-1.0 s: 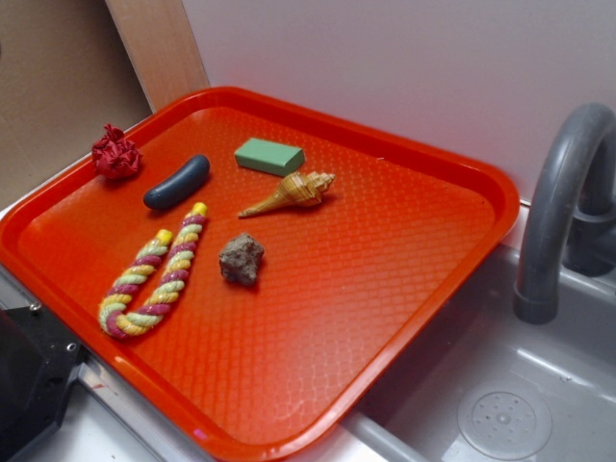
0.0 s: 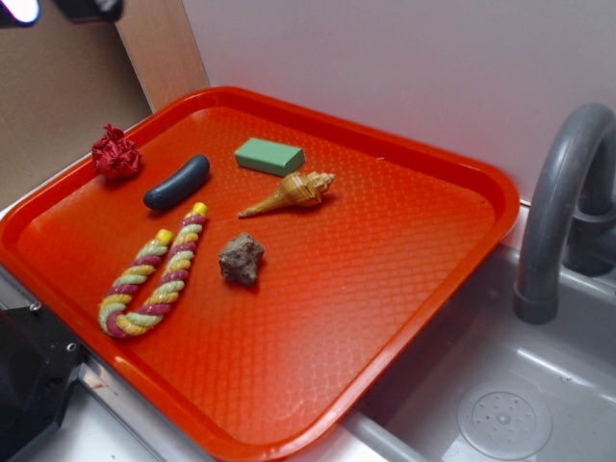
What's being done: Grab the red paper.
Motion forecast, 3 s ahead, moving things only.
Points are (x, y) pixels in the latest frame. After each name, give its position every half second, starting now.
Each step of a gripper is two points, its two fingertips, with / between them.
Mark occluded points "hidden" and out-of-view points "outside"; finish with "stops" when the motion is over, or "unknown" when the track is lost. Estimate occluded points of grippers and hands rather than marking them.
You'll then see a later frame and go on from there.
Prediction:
crumpled red paper: (116, 154) (116, 154) (116, 154) (116, 153) (114, 149) (121, 129) (153, 92)
robot's right gripper: (26, 20)/(90, 18) (76, 44)/(145, 32) (95, 120)/(158, 117) (87, 147)/(148, 146) (99, 152)/(139, 152) (104, 125)/(127, 129) (142, 50)/(160, 56)

